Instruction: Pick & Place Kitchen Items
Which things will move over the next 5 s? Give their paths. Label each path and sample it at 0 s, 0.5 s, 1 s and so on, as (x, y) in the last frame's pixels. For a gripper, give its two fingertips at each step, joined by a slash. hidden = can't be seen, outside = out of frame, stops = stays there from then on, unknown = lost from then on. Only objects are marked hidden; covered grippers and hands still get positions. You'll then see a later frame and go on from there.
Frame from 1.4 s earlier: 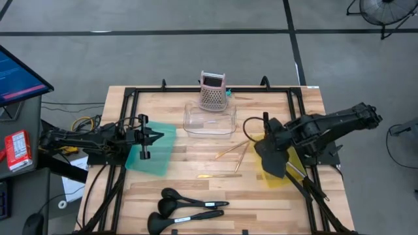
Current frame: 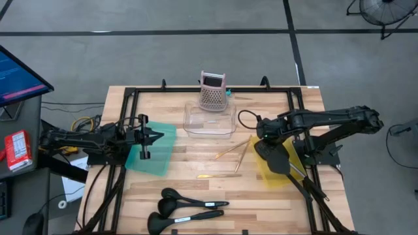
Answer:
robot's right gripper: (266, 143)/(267, 142) (265, 146)/(266, 145) (265, 152)/(266, 150) (261, 152)/(262, 151) (261, 152)/(262, 151) (265, 154)/(266, 152) (264, 151)/(265, 149) (261, 153)/(268, 146) (241, 160)/(244, 153) (229, 185)/(229, 174) (226, 184)/(225, 171)

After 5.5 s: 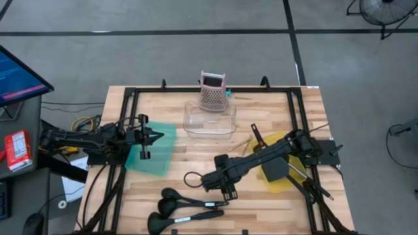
gold utensil with broad blade: (219, 176) (219, 176) (219, 176) (219, 175) (219, 175) (217, 171) (214, 164) (217, 157) (239, 155) (233, 136) (210, 118)
robot's right gripper: (224, 185)/(222, 173) (223, 181)/(221, 170) (225, 182)/(224, 175) (223, 177)/(223, 176) (221, 175)/(221, 175) (218, 172)/(218, 172) (219, 165)/(219, 165) (219, 160)/(219, 159) (239, 155)/(238, 154) (236, 143)/(236, 142) (209, 117)/(209, 116)

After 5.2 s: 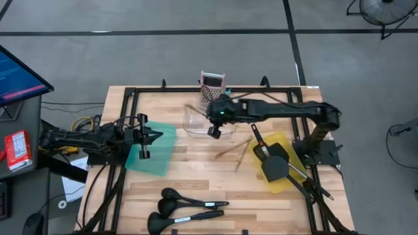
gold utensil with broad blade: (203, 114) (209, 117) stops
robot's right gripper: (207, 117)/(207, 116) (211, 118)/(211, 117) (211, 117)/(212, 116) (211, 118)/(212, 116) (219, 122)/(221, 116) (240, 140)/(239, 131) (244, 144)/(243, 136) (239, 145)/(238, 138) (237, 147)/(236, 140) (232, 142)/(232, 135) (238, 141)/(241, 133)

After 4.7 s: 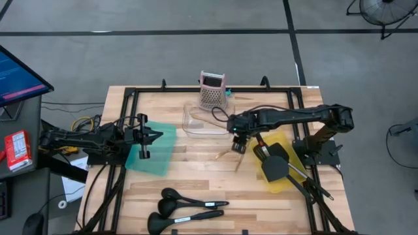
gold utensil with tapered blade: (233, 149) (233, 149) (233, 149) (231, 151) (228, 154) (226, 157) (225, 158) (225, 158) (223, 158) (221, 158) (219, 158)
yellow plastic tray: (277, 163) (277, 163) (277, 163) (277, 165) (277, 169) (276, 172) stops
black slotted spatula with red mark: (261, 144) (261, 144) (261, 144) (260, 148) (259, 152) (258, 157) stops
robot's right gripper: (235, 139)/(237, 132) (242, 144)/(244, 136) (240, 150)/(241, 142) (235, 154)/(235, 153) (232, 157)/(232, 157) (228, 158)/(228, 158) (237, 161)/(237, 159) (236, 163)/(235, 153) (235, 158)/(235, 157) (230, 159)/(230, 158) (226, 162)/(226, 162)

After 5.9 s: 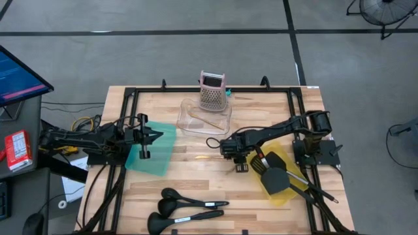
gold utensil with tapered blade: (217, 157) (214, 154) (211, 151) (216, 144) (236, 139) (225, 130) (206, 119) (198, 116) (202, 117) (205, 117) (207, 118)
robot's right gripper: (236, 158)/(236, 153) (236, 156)/(236, 155) (233, 153)/(233, 153) (229, 152)/(229, 152) (243, 152)/(243, 152) (230, 134)/(230, 134) (210, 125)/(210, 125) (215, 126)/(215, 126) (222, 126)/(222, 126) (226, 122)/(226, 122) (225, 126)/(225, 126)

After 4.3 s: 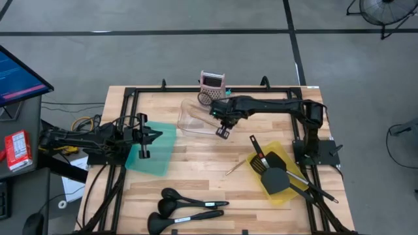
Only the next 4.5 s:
robot's right gripper: (226, 123)/(226, 123) (225, 125)/(225, 125) (224, 127)/(225, 124) (221, 128)/(223, 121) (226, 167)/(224, 160) (227, 176)/(222, 168) (228, 177)/(224, 169) (230, 175)/(229, 172) (222, 171)/(221, 170) (208, 165)/(208, 165)

